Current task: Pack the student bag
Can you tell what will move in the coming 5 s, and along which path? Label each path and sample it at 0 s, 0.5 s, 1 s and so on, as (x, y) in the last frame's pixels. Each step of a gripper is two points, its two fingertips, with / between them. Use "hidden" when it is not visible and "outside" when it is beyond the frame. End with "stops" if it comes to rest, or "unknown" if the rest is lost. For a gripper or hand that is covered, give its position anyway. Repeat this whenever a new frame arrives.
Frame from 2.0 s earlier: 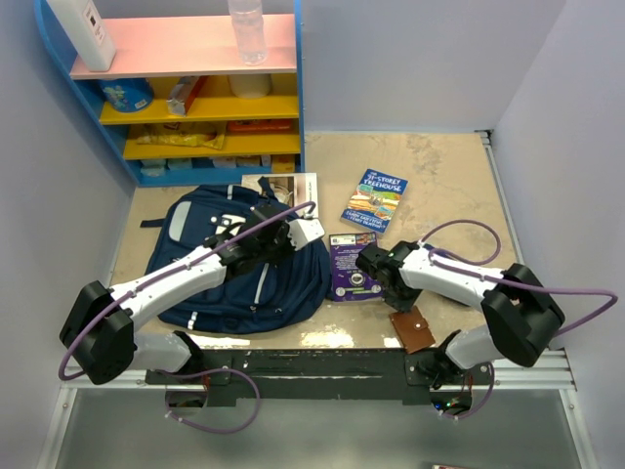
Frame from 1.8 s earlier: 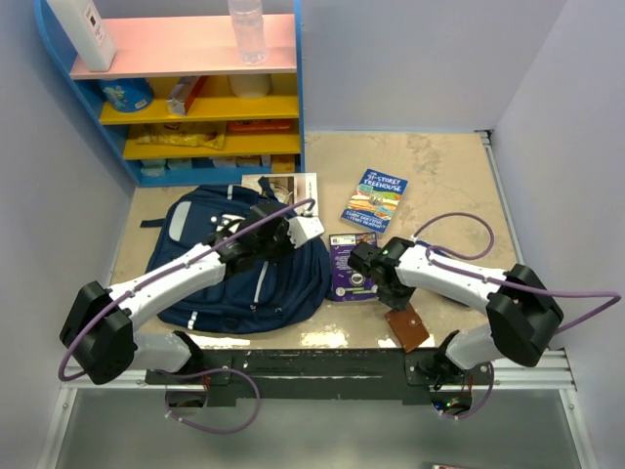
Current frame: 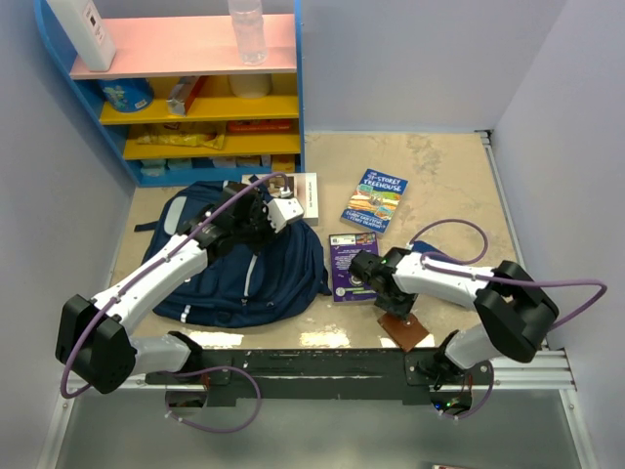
brown leather wallet: (403, 329) (402, 332) (352, 309) (306, 259) (277, 238) (266, 242) (263, 250) (264, 256) hidden (268, 263) hidden
robot's left gripper: (274, 235)/(274, 235) (274, 235)/(274, 235) (274, 235)/(274, 235) (270, 232)/(270, 232) (260, 230)/(260, 230) (260, 230)/(260, 230) (251, 222)/(251, 222) (258, 227)/(258, 227) (253, 219)/(253, 219) (262, 234)/(262, 234) (275, 225)/(275, 225)
robot's right gripper: (391, 311)/(402, 316) (390, 317)/(390, 317) (358, 292)/(358, 292) (304, 236)/(304, 236) (282, 228)/(282, 228) (275, 236)/(275, 236) (241, 242)/(258, 246) (253, 251)/(253, 251) (242, 254)/(259, 256) (273, 260)/(288, 260) (277, 294)/(292, 284)

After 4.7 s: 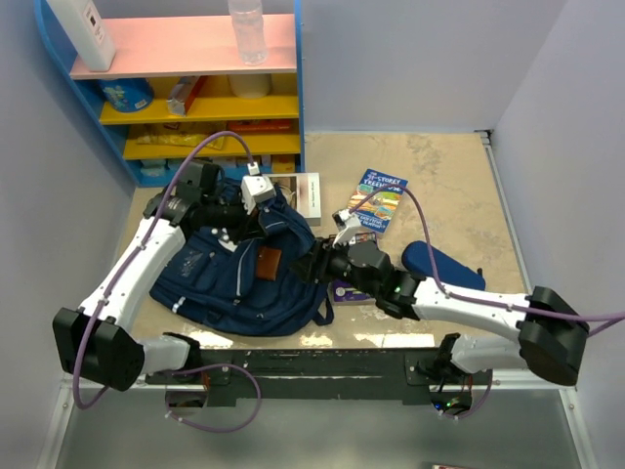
navy blue backpack: (235, 259) (236, 257) (237, 254) (238, 252) (238, 252) (240, 254) (244, 257) stops
robot's left gripper: (267, 232)/(267, 232) (286, 211)/(294, 226) (230, 180)/(251, 204) (204, 189)/(226, 213) (205, 200)/(225, 226) (209, 223)/(225, 248) (206, 246)/(215, 278) (235, 270)/(234, 305) (248, 283)/(247, 296) (249, 287)/(249, 287) (249, 286)/(249, 286)
robot's right gripper: (287, 264)/(301, 260) (271, 315)/(289, 302) (234, 315)/(258, 303) (239, 326)/(259, 319) (238, 317)/(251, 314) (248, 313)/(248, 313) (265, 316)/(265, 316) (258, 310)/(258, 310) (255, 309)/(255, 309) (266, 303)/(267, 303) (288, 292)/(288, 292)

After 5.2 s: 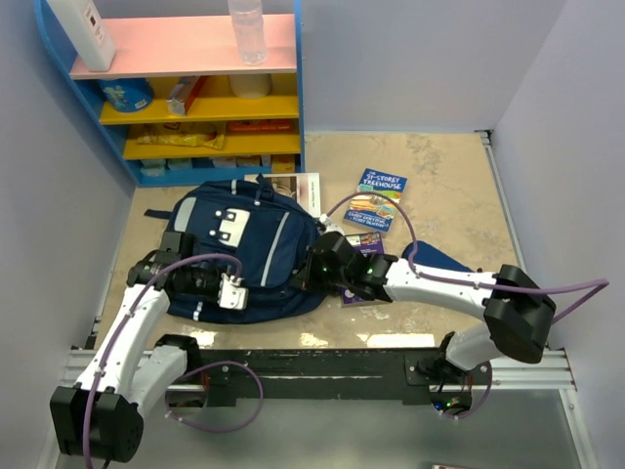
navy blue backpack: (246, 253) (244, 254) (244, 253) (238, 258) (231, 264) (224, 270) (224, 270) (225, 266) (227, 263) (226, 265) (226, 271)
white book with coffee cup photo: (282, 199) (282, 199) (282, 199) (282, 199) (282, 199) (282, 199) (283, 199) (287, 199) (290, 199) (293, 200) (300, 203)
robot's left gripper: (245, 286)/(245, 286) (241, 290)/(241, 290) (239, 289)/(239, 289) (247, 232)/(250, 268) (276, 244)/(290, 274) (262, 244)/(277, 276) (267, 264)/(276, 296) (271, 281)/(271, 281) (268, 281)/(268, 281) (265, 289)/(265, 289) (260, 293)/(260, 293)
robot's right gripper: (294, 281)/(294, 281) (300, 261)/(300, 261) (306, 237)/(307, 237) (312, 239)/(312, 239) (291, 269)/(291, 269) (289, 277)/(289, 277) (287, 277)/(287, 277) (296, 277)/(296, 277) (300, 262)/(300, 262) (316, 251)/(326, 247) (307, 268)/(314, 251)

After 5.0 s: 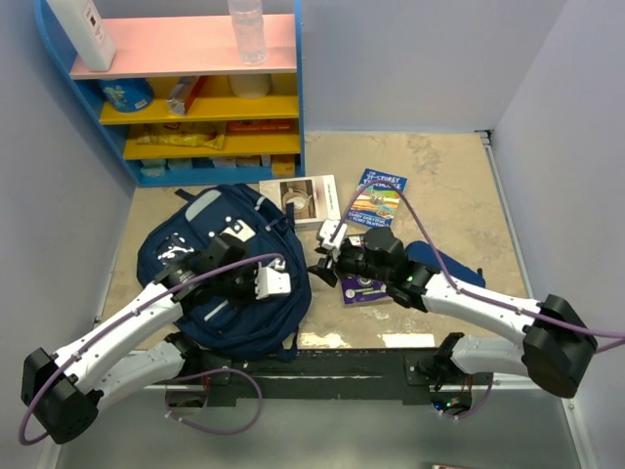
robot's left gripper: (260, 293)/(260, 293) (259, 298)/(259, 298) (256, 299)/(256, 299) (255, 299)/(255, 299) (257, 298)/(257, 298) (258, 297)/(258, 297) (260, 297)/(260, 297) (255, 305)/(255, 305) (252, 311)/(252, 311) stops
robot's right gripper: (307, 268)/(314, 251) (291, 291)/(292, 278) (286, 287)/(287, 282) (284, 289)/(285, 279) (288, 291)/(290, 282) (290, 285)/(290, 285) (300, 278)/(300, 278) (295, 265)/(295, 265) (298, 213)/(309, 199) (294, 245)/(297, 228) (289, 248)/(289, 233)

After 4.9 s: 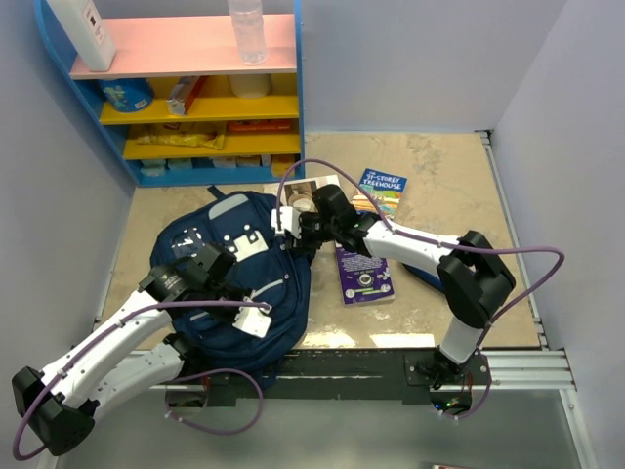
navy blue backpack: (231, 279) (231, 279) (233, 274) (237, 265) (240, 258) (242, 256) (245, 253) (250, 250) (254, 247) (249, 255) (250, 254)
robot's left gripper: (251, 313)/(251, 313) (251, 313)/(251, 313) (256, 303)/(256, 303) (253, 280)/(253, 280) (253, 272)/(253, 272) (258, 267)/(258, 267) (265, 251)/(265, 251) (260, 248)/(260, 248) (234, 213)/(234, 213) (235, 237)/(235, 237) (238, 237)/(238, 237)
robot's right gripper: (290, 246)/(290, 230) (287, 246)/(287, 245) (295, 250)/(295, 249) (306, 260)/(306, 259) (301, 286)/(301, 286) (281, 299)/(281, 298) (257, 312)/(258, 312) (226, 313)/(227, 312) (243, 293)/(265, 262) (350, 224)/(386, 231) (414, 224)/(442, 241)

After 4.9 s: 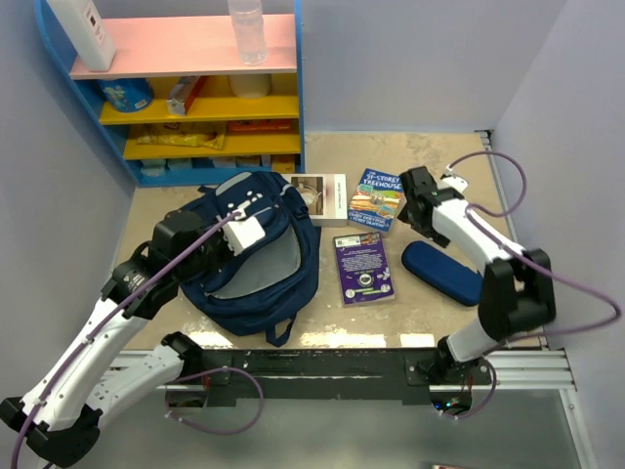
purple book: (363, 268) (363, 268) (357, 269) (345, 271) (340, 271) (339, 271) (330, 272) (325, 273) stops
blue pencil case: (442, 273) (442, 273) (430, 273) (405, 272) (395, 268) (392, 265) (372, 256) (348, 246) (355, 248) stops
robot's left gripper: (237, 236)/(237, 236) (241, 241)/(241, 241) (243, 242)/(243, 242) (245, 243)/(245, 243) stops
robot's right gripper: (414, 222)/(443, 240) (466, 235)/(489, 261) (469, 259)/(489, 284) (423, 265)/(442, 292) (413, 276)/(431, 304) (413, 268)/(427, 297) (391, 253)/(401, 279) (355, 253)/(375, 269) (367, 234)/(395, 242) (379, 256)/(409, 268) (362, 220)/(384, 227)

